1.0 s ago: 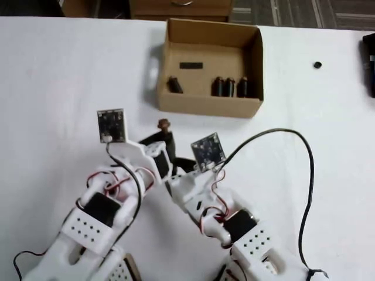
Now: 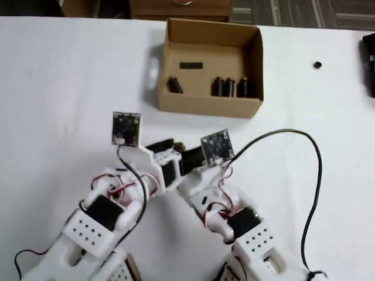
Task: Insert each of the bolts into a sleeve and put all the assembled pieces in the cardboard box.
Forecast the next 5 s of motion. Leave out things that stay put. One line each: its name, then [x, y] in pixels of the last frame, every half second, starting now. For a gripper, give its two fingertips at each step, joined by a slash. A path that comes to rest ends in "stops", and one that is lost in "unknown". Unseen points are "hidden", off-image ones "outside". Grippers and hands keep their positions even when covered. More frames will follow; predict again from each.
bolt in black sleeve: [180, 157] [204, 136] [227, 116] hidden hidden hidden hidden [232, 88] stops
bolt in black sleeve: [218, 87] [218, 87] [218, 87] [218, 87] [218, 87] [217, 87] [210, 87] [202, 87] stops
bolt in black sleeve: [229, 88] [229, 88] [229, 88] [229, 88] [229, 88] hidden [221, 88] stops
left gripper: [173, 140]/[180, 156] [156, 149]/[163, 159] [138, 158]/[145, 162] [135, 159]/[141, 162] [135, 159]/[141, 162] [135, 159]/[141, 162] [134, 157]/[140, 160] [128, 166]/[135, 170] [118, 154]/[124, 157] [109, 163]/[116, 166] [112, 174]/[119, 177]
right gripper: [177, 163]/[183, 153] [198, 140]/[208, 134] [219, 117]/[232, 115] [227, 95]/[239, 94] [231, 74]/[240, 73] [229, 83]/[238, 82] [231, 77]/[244, 77] [242, 77]/[257, 78] [252, 135]/[267, 136] [246, 162]/[262, 172] [245, 179]/[256, 181]

